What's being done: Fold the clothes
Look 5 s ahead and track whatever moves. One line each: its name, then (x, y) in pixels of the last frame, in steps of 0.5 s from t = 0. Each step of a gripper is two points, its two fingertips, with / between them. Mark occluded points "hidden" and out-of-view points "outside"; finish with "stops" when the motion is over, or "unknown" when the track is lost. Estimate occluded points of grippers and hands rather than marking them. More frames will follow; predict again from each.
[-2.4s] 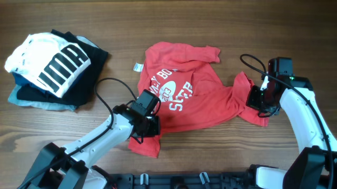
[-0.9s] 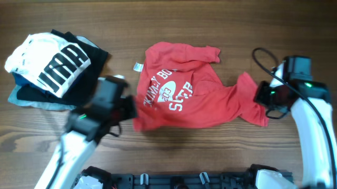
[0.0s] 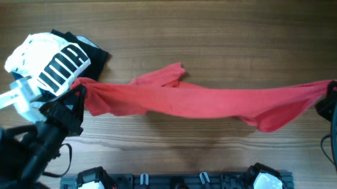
red T-shirt: (199, 99) (199, 88) (201, 46) (194, 33) (194, 60) (199, 67) (198, 78) (199, 74) (198, 72) stops
robot's left gripper: (81, 85)/(81, 85) (103, 48)/(103, 48) outside (112, 47)/(112, 47) (124, 110)/(124, 110) (118, 120)/(118, 120) (113, 110)/(113, 110) (120, 90)/(120, 90) (121, 81)/(121, 81) stops
robot's right gripper: (335, 82)/(336, 82) (310, 54)/(310, 54) outside (289, 31)/(289, 32) (281, 90)/(281, 90) (298, 104)/(298, 104) (305, 102)/(305, 102) (291, 90)/(292, 90) (287, 80)/(288, 80) (284, 76)/(284, 76) (275, 92)/(275, 92)

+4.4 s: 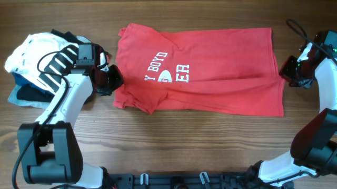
robot's left gripper: (122, 82)/(122, 82) (121, 83)/(121, 83) (121, 85)/(121, 85) (121, 86)/(121, 85) (121, 86)/(121, 86) (121, 86)/(121, 86) (121, 86)/(121, 86) (121, 80)/(121, 80) (114, 69)/(126, 60) (144, 90)/(155, 87) (147, 95)/(159, 96)
robot's right gripper: (284, 76)/(284, 77) (278, 87)/(278, 87) (274, 88)/(274, 88) (267, 86)/(275, 93) (272, 92)/(281, 98) (274, 96)/(278, 100) (274, 100)/(274, 100) (279, 79)/(279, 79) (280, 75)/(280, 75) (279, 77)/(279, 77) (278, 78)/(278, 78)

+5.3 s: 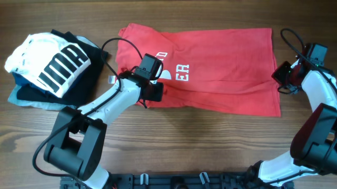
robot's left gripper: (151, 93)/(160, 94) (151, 94)/(160, 96) (156, 90)/(156, 90) (146, 72)/(146, 72) (141, 84)/(150, 84) (138, 94)/(148, 94) (137, 96)/(147, 97) (135, 104)/(142, 104) (131, 113)/(139, 111) (127, 111)/(134, 110) (128, 109)/(136, 107)
robot's right gripper: (278, 78)/(278, 78) (278, 78)/(278, 78) (279, 77)/(279, 77) (281, 70)/(282, 70) (273, 78)/(277, 81) (269, 86)/(269, 86) (280, 86)/(280, 86) (288, 73)/(290, 74) (260, 96)/(260, 97) (260, 99)/(261, 99) (260, 99)/(261, 99)

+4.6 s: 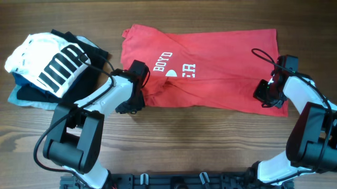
robot's left gripper: (126, 110)/(133, 109) (128, 109)/(136, 107) (130, 105)/(131, 104) (107, 101)/(107, 101) (99, 95)/(102, 94) (112, 95)/(118, 94) (107, 103)/(116, 101) (108, 105)/(115, 103) (111, 103)/(111, 103) (99, 103)/(100, 103) (104, 123)/(104, 123)
robot's right gripper: (260, 99)/(261, 99) (260, 99)/(261, 99) (260, 99)/(261, 99) (260, 99)/(261, 99) (260, 99)/(261, 99) (260, 99)/(261, 99) (260, 99)/(261, 99) (260, 99)/(261, 99) (260, 99)/(261, 99) (260, 99)/(261, 99) (268, 110)/(269, 110)

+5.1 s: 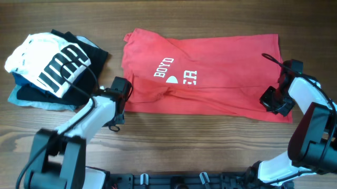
red T-shirt: (205, 76) (205, 76) (205, 77) (204, 88) stops
robot's left gripper: (104, 122)/(104, 122) (130, 85)/(130, 85) (136, 92)/(138, 92) (134, 118)/(136, 117) (128, 117)/(137, 114) (118, 71)/(136, 66) (118, 51)/(130, 44) (123, 56)/(130, 49) (131, 49)/(131, 49) (130, 47)/(131, 45) (129, 44)/(129, 44)
robot's right gripper: (268, 109)/(269, 110) (268, 90)/(271, 92) (263, 94)/(268, 97) (274, 117)/(274, 117) (285, 104)/(287, 107) (281, 86)/(293, 96) (280, 87)/(293, 97) stops

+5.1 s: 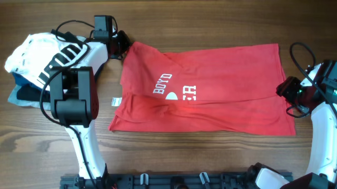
red T-shirt: (203, 90) (204, 90) (204, 91) (204, 91) (204, 92) (204, 94) (202, 102) (199, 104) stops
robot's left gripper: (130, 42)/(130, 42) (145, 35)/(145, 35) (148, 63)/(148, 63) (145, 66)/(145, 66) (144, 66)/(144, 66) (135, 55)/(135, 55) (128, 75)/(128, 75) (119, 84)/(119, 84) (125, 98)/(135, 93) (128, 92)/(136, 87) (130, 90)/(133, 89)
robot's right gripper: (279, 88)/(291, 98) (279, 87)/(291, 97) (273, 49)/(287, 58) (269, 39)/(283, 46) (273, 48)/(274, 48) (290, 53)/(290, 53) (297, 79)/(297, 79) (293, 95)/(294, 95) stops

